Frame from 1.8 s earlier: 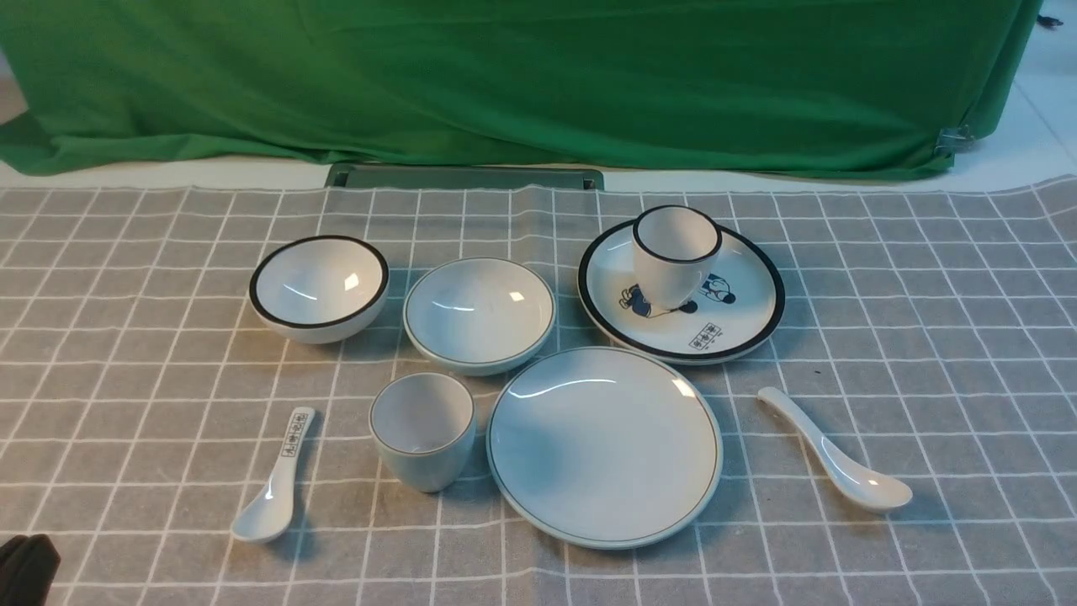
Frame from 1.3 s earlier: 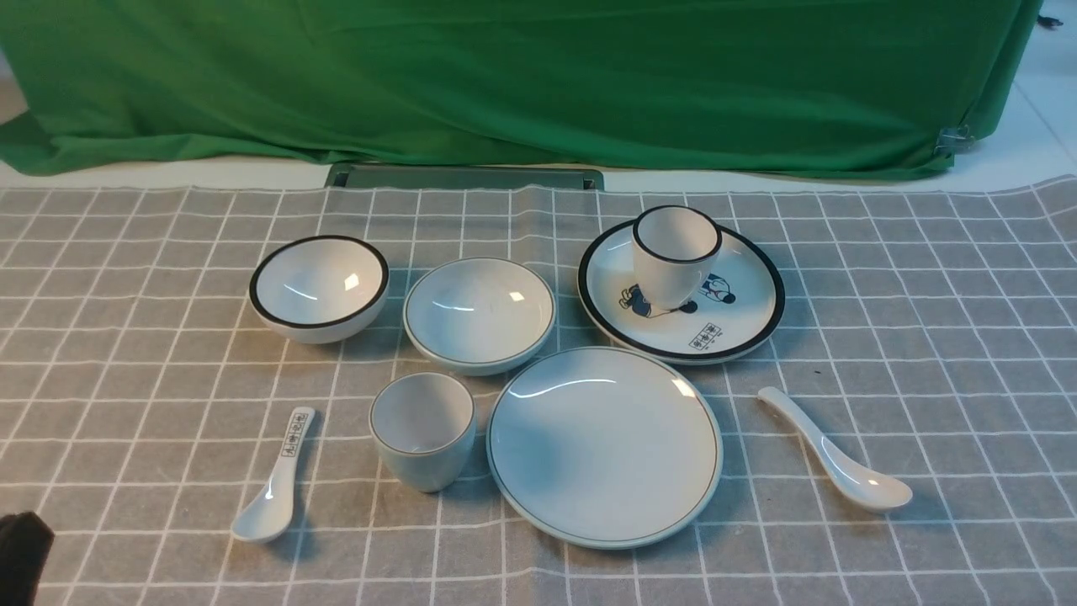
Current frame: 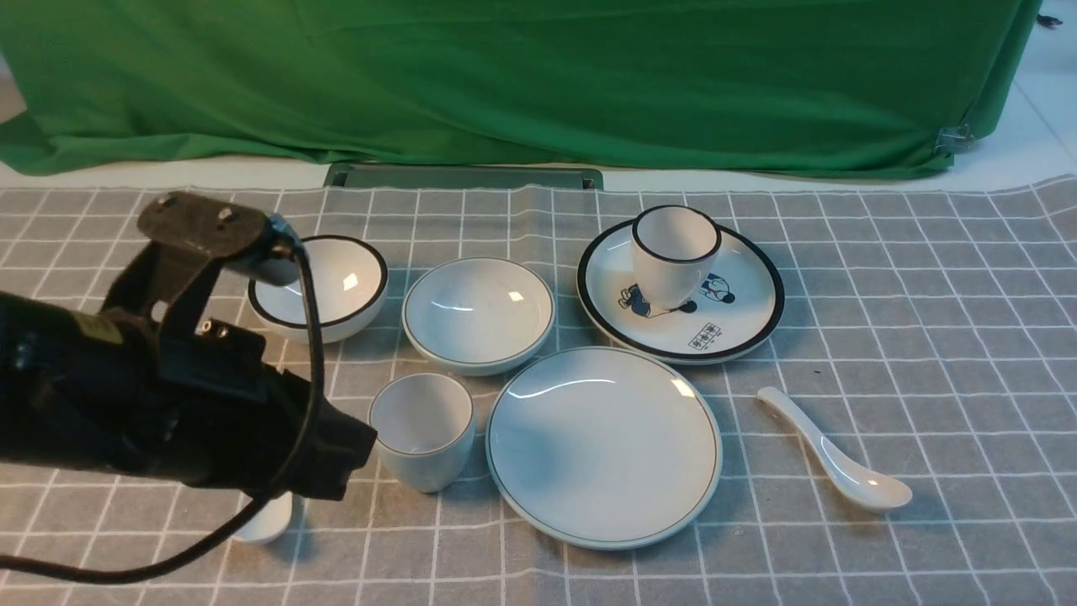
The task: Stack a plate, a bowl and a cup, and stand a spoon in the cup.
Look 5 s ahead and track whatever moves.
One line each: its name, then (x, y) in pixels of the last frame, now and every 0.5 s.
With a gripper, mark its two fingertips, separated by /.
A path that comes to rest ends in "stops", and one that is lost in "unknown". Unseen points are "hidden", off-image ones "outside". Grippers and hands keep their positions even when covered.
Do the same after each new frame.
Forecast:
white bowl with thin rim line: (480, 316) (480, 316) (480, 316) (479, 316) (477, 316) (476, 311) (480, 305) (491, 306) (547, 377) (587, 427) (586, 420)
robot's left gripper: (343, 433)/(345, 435) (341, 422)/(343, 423) (375, 362)/(376, 364) (516, 307)/(527, 318) (518, 322)/(547, 351) (534, 328)/(548, 340) (540, 326)/(549, 334) (545, 315)/(548, 317) (615, 411)/(617, 414) (643, 460)/(644, 464) (630, 445)/(647, 488)
robot's right gripper: outside outside (1006, 406)/(1020, 395) outside outside outside outside outside outside stops

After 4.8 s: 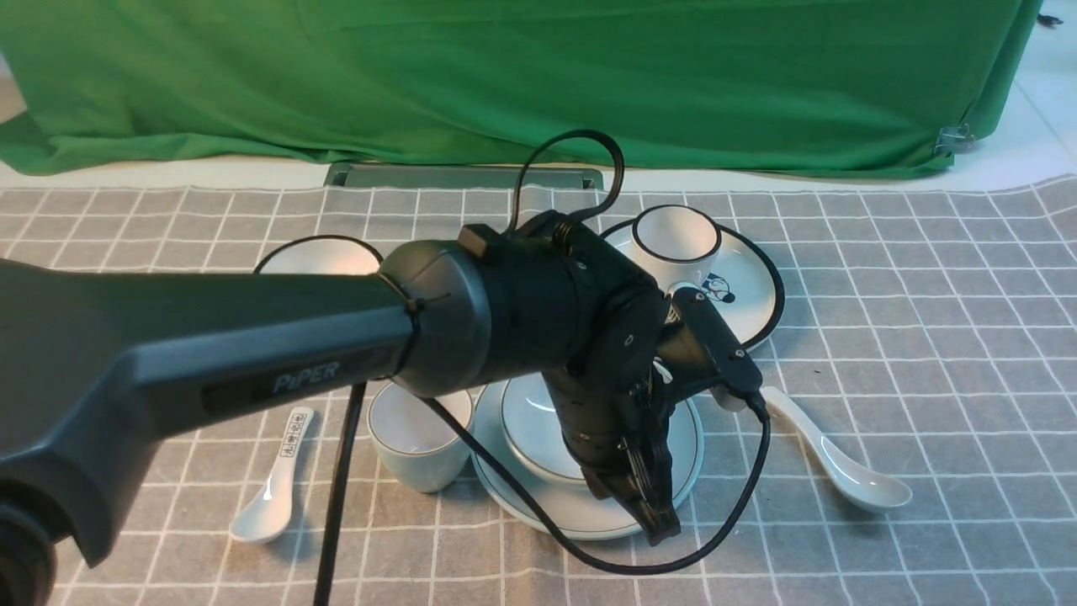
white cup with thin rim line: (422, 431) (422, 431) (416, 431) (437, 410) (547, 339) (571, 391) (584, 394) stops
plain white spoon: (836, 456) (836, 456) (836, 456) (836, 456) (836, 456) (836, 456) (836, 456) (836, 456) (836, 456) (836, 456) (883, 461)
robot's left gripper: (638, 460)/(644, 474) (522, 398)/(546, 458) (416, 418)/(430, 459) (398, 455)/(399, 458) (578, 403)/(579, 407) (591, 421)/(592, 427) (596, 388)/(609, 433) (491, 228)/(499, 239) (296, 398)/(297, 399) (253, 434)/(255, 436) (254, 439)/(256, 441)
robot's right gripper: outside outside outside outside outside outside outside (856, 468)/(901, 436) (777, 416)/(815, 394) (778, 434)/(811, 414) (819, 413)/(835, 404)

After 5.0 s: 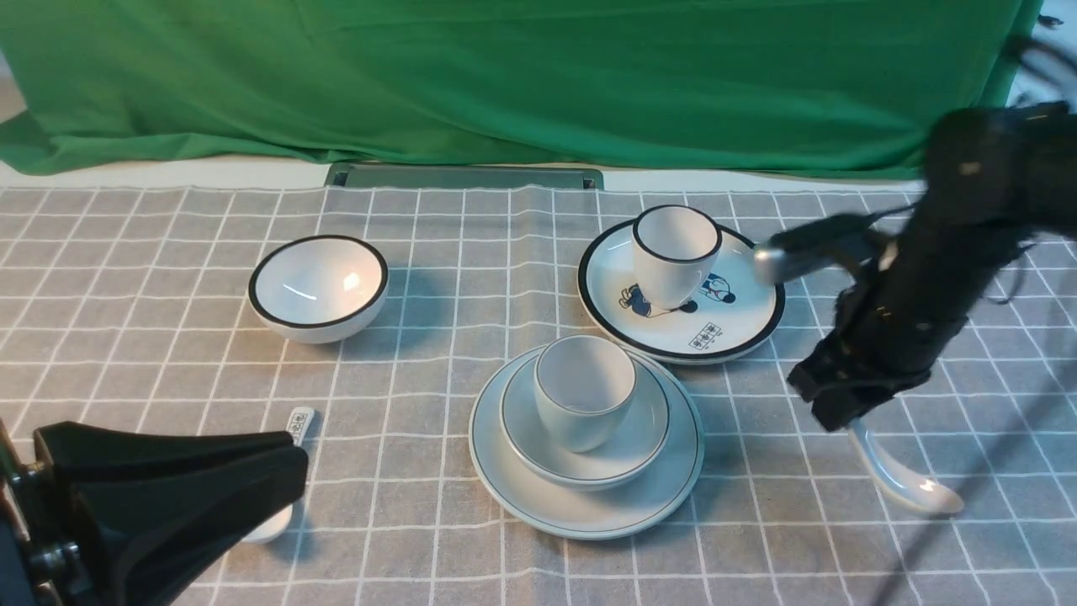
plain white spoon: (883, 461) (698, 345) (646, 338) (594, 331) (579, 337) (574, 345) stops
robot's left gripper: (254, 439)/(256, 441) (251, 435)/(252, 437) (250, 436)/(252, 437) (250, 435)/(252, 438) (239, 437)/(240, 439) (168, 523)/(170, 525) (196, 552)/(198, 554) stops
robot's right gripper: (819, 413)/(835, 404) (675, 260)/(697, 250) (557, 234)/(579, 224) (557, 282)/(577, 274) (555, 278)/(599, 259) (769, 443)/(776, 437) (823, 475)/(833, 464) outside outside stops

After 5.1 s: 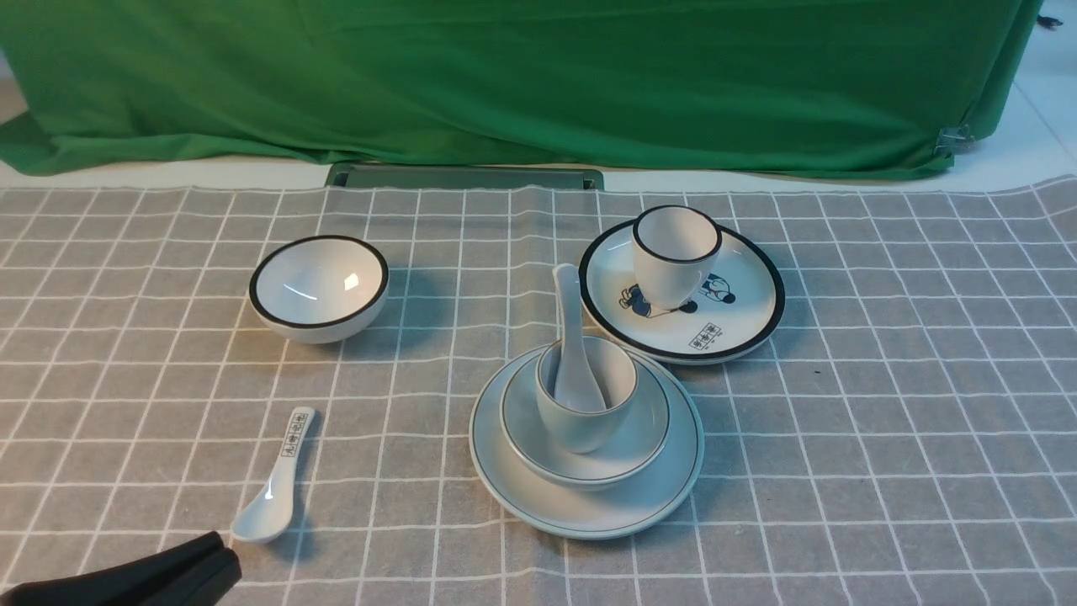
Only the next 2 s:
robot's left gripper: (195, 551)/(198, 554) (195, 551)/(197, 554) (147, 510)/(150, 512) outside outside

